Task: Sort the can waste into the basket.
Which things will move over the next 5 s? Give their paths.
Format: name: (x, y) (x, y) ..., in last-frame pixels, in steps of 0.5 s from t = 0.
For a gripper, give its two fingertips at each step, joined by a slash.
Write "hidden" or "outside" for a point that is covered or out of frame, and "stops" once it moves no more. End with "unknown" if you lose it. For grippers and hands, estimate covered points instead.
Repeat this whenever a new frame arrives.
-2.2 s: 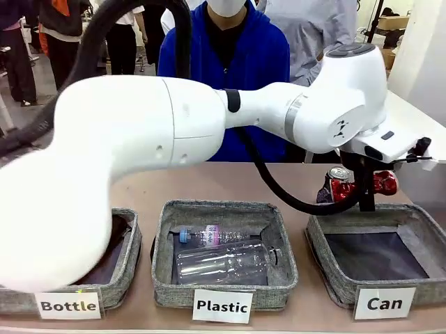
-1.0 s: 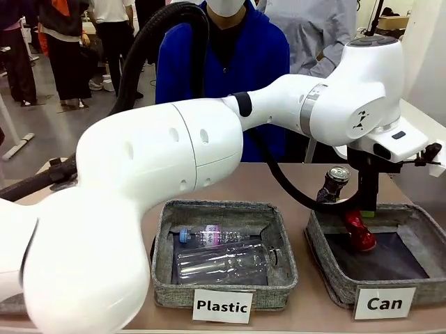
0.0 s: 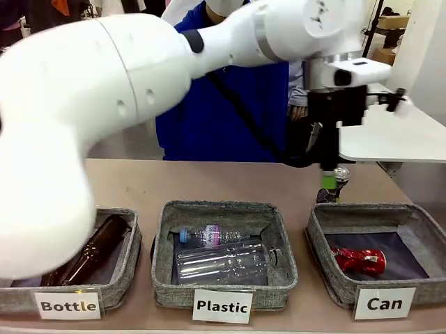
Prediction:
robot's left gripper: (323, 189)/(326, 175) (280, 196)/(263, 205) (236, 203)/(196, 218) (110, 198)/(83, 234) (61, 106)/(42, 149) (75, 103)/(55, 145) (68, 99)/(49, 142) stops
robot's right gripper: outside outside outside (428, 207)/(426, 158) (392, 189)/(399, 132) (388, 188)/(395, 132) (388, 188)/(396, 131) (388, 188)/(396, 131) (369, 188)/(366, 141) (379, 170)/(369, 161) (378, 170)/(369, 162)

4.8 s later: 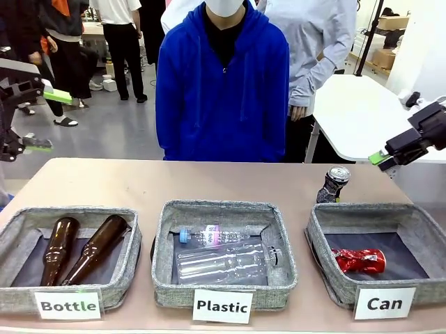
crushed black can: (333, 187) (333, 187) (333, 187) (333, 187) (333, 187) (333, 187) (333, 187) (333, 187) (335, 187) (345, 175) (376, 134)
robot's right gripper: (378, 171)/(369, 163) (383, 149)/(383, 148) (367, 164)/(384, 179) (363, 166)/(377, 182) (344, 172)/(355, 191) (334, 176)/(344, 195) (326, 181)/(337, 199) (321, 186)/(330, 199) (321, 189)/(328, 198) (328, 183)/(328, 184) (354, 146)/(354, 146)

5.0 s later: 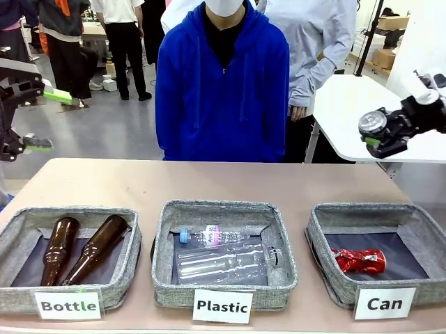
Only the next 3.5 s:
crushed red can: (358, 261) (358, 261) (358, 261) (357, 260) (352, 251) (345, 237) stops
crushed black can: (376, 134) (386, 202) (388, 214) (385, 238) (373, 262) (365, 259) stops
robot's right gripper: (354, 146)/(354, 146) (367, 220)/(367, 220) (369, 240)/(372, 243) (367, 234)/(376, 244) (368, 227)/(384, 246) (352, 191)/(370, 204) (335, 139)/(347, 135) (333, 139)/(345, 134)

